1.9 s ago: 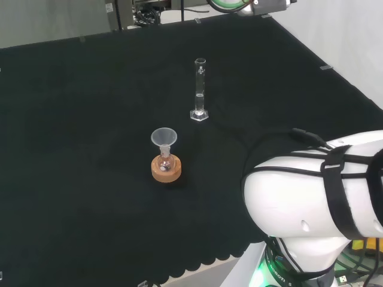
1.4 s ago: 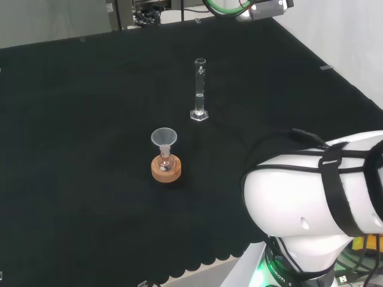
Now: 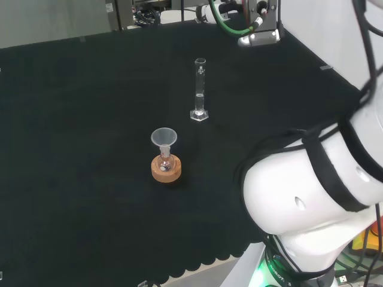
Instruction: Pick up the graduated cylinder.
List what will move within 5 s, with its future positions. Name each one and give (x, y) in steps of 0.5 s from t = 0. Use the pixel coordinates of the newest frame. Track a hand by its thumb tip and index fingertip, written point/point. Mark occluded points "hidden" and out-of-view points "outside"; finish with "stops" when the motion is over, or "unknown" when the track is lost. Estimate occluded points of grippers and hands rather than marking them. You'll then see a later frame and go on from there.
robot hand: (198, 13)/(208, 0) (203, 19)/(214, 4) (207, 32)/(217, 16) (211, 38)/(220, 22) (216, 37)/(225, 21) (206, 58)/(212, 39) (211, 77)/(216, 53) (210, 86)/(214, 61) (206, 94)/(208, 67) (203, 98)/(204, 69) (199, 97)/(200, 70)

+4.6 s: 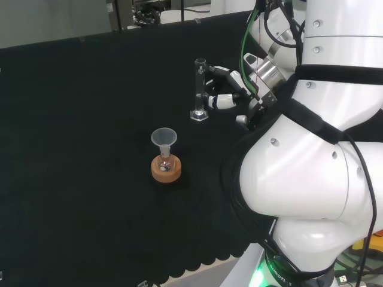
robot hand: (202, 98)/(203, 69) (198, 97)/(199, 71) (196, 96)/(196, 72) (193, 96)/(193, 74) (193, 97)/(193, 75) (193, 97)/(193, 72) (193, 95)/(193, 73) (193, 95)/(193, 75) (194, 95)/(192, 77) (194, 93)/(192, 78) (195, 91)/(193, 77)

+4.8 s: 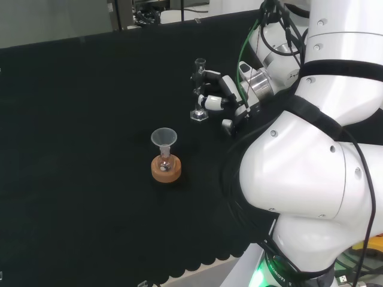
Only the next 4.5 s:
glass graduated cylinder: (200, 91) (200, 88) (201, 86) (203, 79) (205, 77) (208, 76) (212, 76) (213, 79) (214, 83) (215, 85)
robot hand: (195, 92)/(193, 78) (195, 90)/(194, 77) (196, 88)/(196, 76) (196, 82)/(197, 67) (198, 80)/(197, 65) (201, 80)/(198, 65) (205, 81)/(200, 67) (206, 85)/(199, 71) (207, 90)/(199, 76) (209, 92)/(200, 78)

